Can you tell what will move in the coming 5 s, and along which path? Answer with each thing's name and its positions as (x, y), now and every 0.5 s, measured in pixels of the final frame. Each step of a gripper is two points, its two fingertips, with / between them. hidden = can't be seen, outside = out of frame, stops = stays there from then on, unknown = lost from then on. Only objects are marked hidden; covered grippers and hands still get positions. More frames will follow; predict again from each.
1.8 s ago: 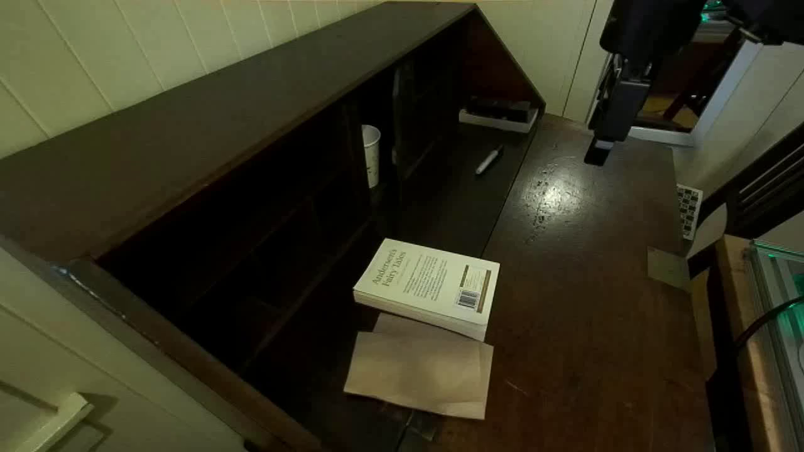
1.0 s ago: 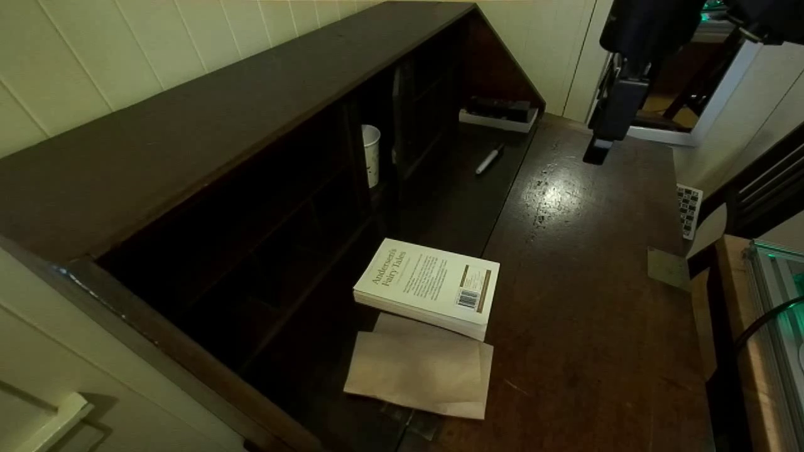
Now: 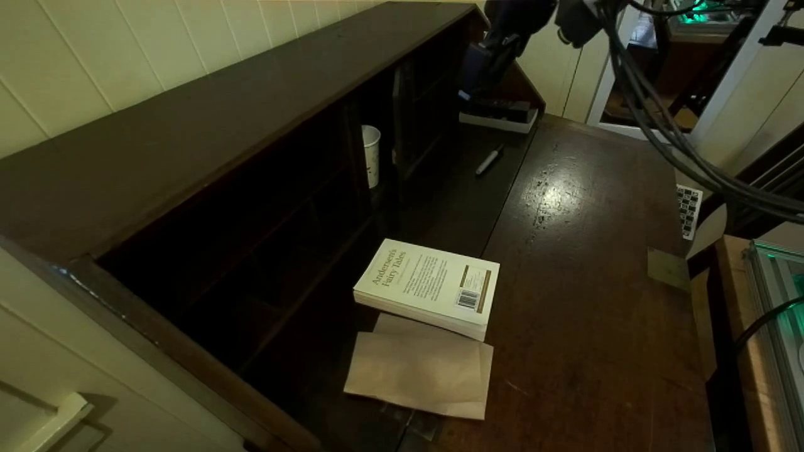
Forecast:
small dark wooden cabinet door: (401, 123) (401, 123) (401, 123) (401, 123) (401, 123) (403, 124) (405, 125) (417, 126) (426, 125) (432, 122) (437, 119)
gripper: (492, 82)/(464, 106) (448, 76)/(414, 98) (447, 75)/(412, 96) (437, 68)/(398, 80) (422, 78)/(380, 84) (421, 84)/(380, 91) (431, 88)/(392, 98) (452, 73)/(415, 87) (478, 59)/(439, 77) (500, 55)/(461, 76) (504, 55)/(466, 75)

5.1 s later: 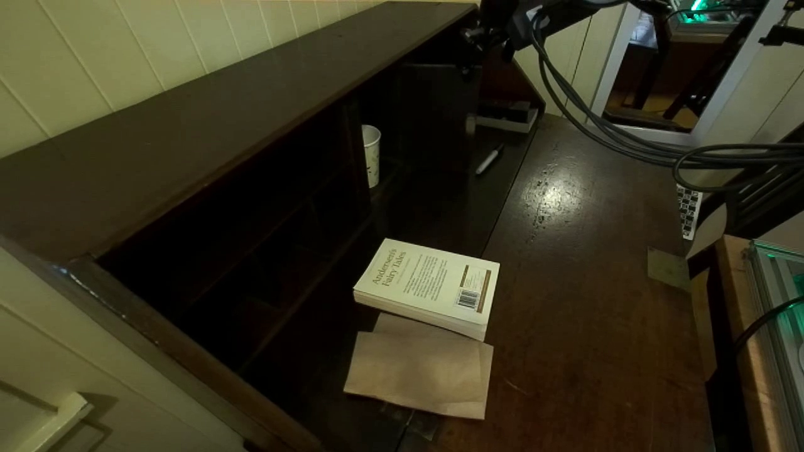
gripper: (505, 56)/(467, 75) (507, 56)/(469, 72) (500, 60)/(460, 72) (496, 63)/(456, 73) (500, 69)/(460, 80) (516, 75)/(475, 87) (529, 89)/(492, 103) (529, 108)/(494, 120) (524, 124)/(491, 136) (524, 126)/(491, 137) (518, 130)/(485, 140)

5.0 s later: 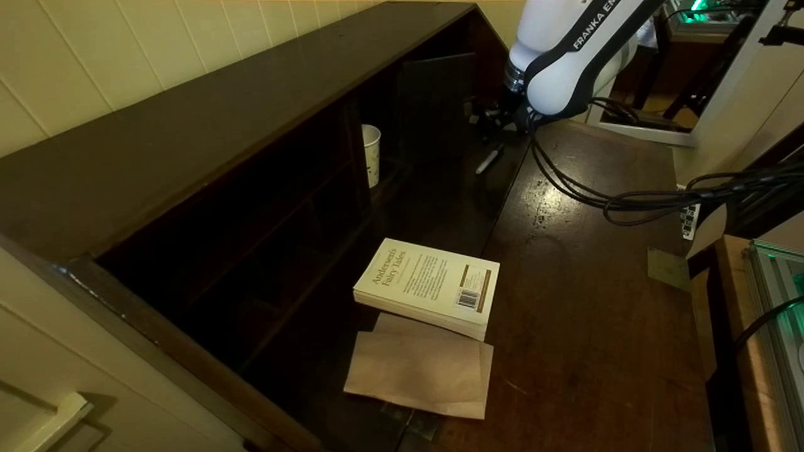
grey marker with black cap: (490, 159) (491, 160) (504, 161) (498, 164) (471, 163) (443, 163) (419, 191) (416, 210) stops
gripper: (518, 130)/(485, 140) (508, 137)/(484, 144) (497, 143)/(490, 145) (488, 145)/(482, 147) (459, 146)/(453, 149) (423, 137)/(417, 141) (401, 148)/(397, 154) (397, 163)/(396, 169) (413, 163)/(409, 185) (416, 160)/(410, 188) (422, 165)/(416, 200)

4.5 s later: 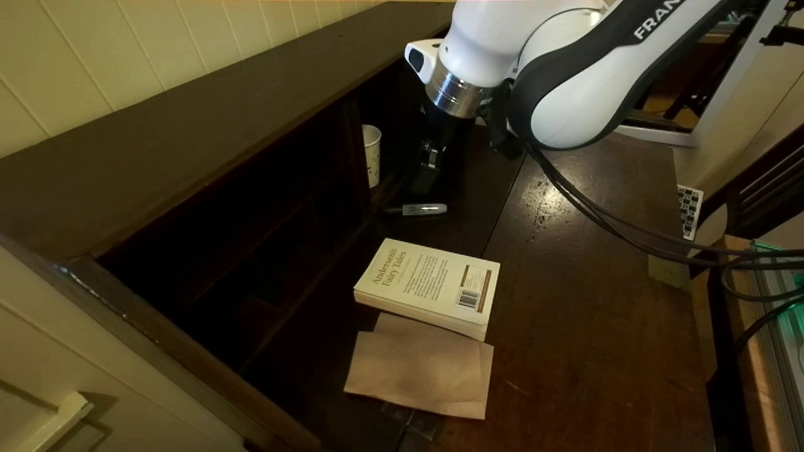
grey marker with black cap: (416, 210) (416, 210) (416, 210) (416, 209) (415, 207) (415, 203) (418, 188) (421, 174) (423, 160) (426, 147) (423, 134)
gripper: (416, 159)/(410, 189) (423, 166)/(416, 201) (427, 180)/(421, 214) (425, 191)/(419, 219) (426, 200)/(424, 212) (435, 198)/(433, 205) (435, 196)/(434, 203) (439, 167)/(440, 174) (444, 155)/(445, 162) (447, 133)/(449, 142) (444, 118)/(447, 126)

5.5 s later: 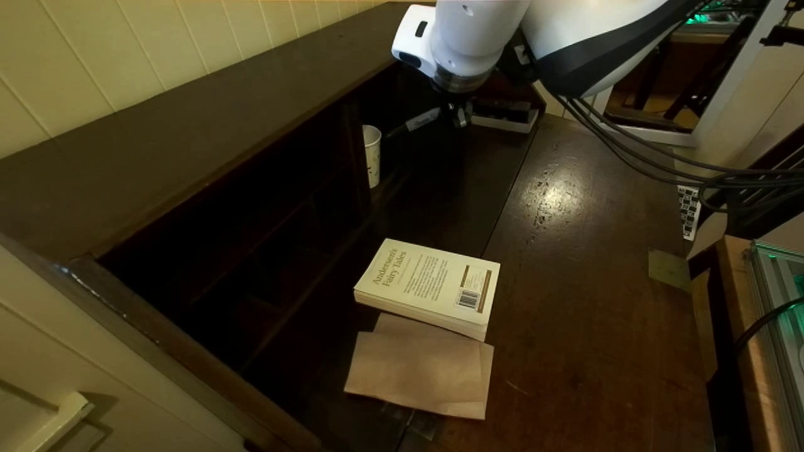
grey marker with black cap: (416, 122) (411, 116) (404, 117) (396, 118) (390, 121) (385, 124) (380, 128) (376, 131) (373, 134) stops
gripper: (437, 103)/(440, 112) (432, 94)/(436, 103) (425, 88)/(429, 97) (418, 90)/(423, 99) (410, 90)/(415, 98) (404, 96)/(409, 104) (398, 100)/(403, 108) (392, 102)/(397, 110) (387, 106)/(393, 114) stops

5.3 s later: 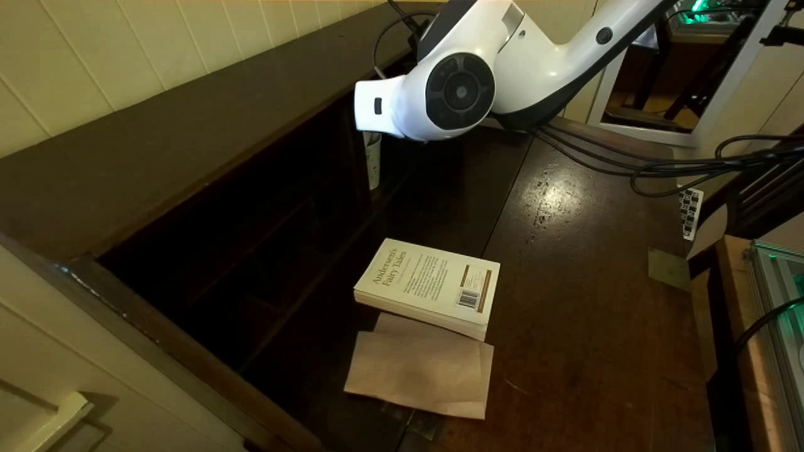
gripper: (380, 105)/(396, 124) (379, 107)/(394, 125) (385, 112)/(385, 113) (391, 119)/(392, 120) (402, 133)/(402, 133) (419, 132)/(419, 132) (438, 114)/(432, 122) (451, 95)/(430, 119) (468, 85)/(443, 110) (478, 96)/(457, 119) (480, 99)/(460, 122)

